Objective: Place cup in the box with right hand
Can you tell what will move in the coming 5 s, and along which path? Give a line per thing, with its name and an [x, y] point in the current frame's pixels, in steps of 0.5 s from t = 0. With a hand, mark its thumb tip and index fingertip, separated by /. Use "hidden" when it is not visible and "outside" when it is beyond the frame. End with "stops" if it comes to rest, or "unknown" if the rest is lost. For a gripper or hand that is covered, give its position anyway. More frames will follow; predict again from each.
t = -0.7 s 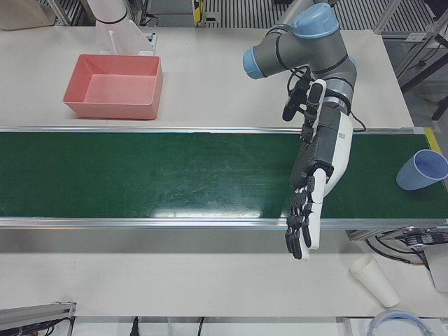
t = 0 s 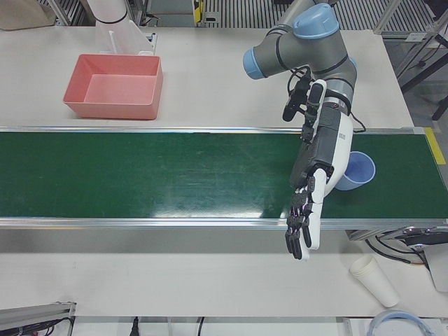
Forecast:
blue plastic cup: [353, 171] [302, 170] [252, 169] [201, 169] [151, 168] [101, 168] [51, 168] [11, 167] hidden hidden hidden

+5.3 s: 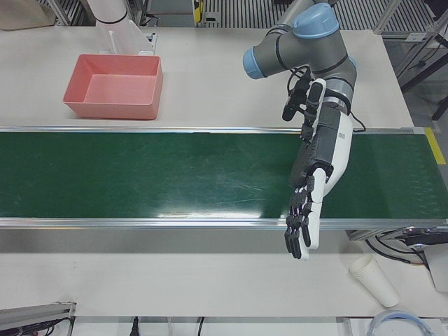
blue plastic cup: hidden hidden hidden hidden hidden [47, 25] [69, 45] [91, 64] [107, 78] [108, 76] [109, 74]
left robot hand: outside outside outside outside outside [47, 16]/[72, 45] [50, 13]/[73, 48] [54, 9]/[74, 51] [57, 6]/[74, 53] outside outside

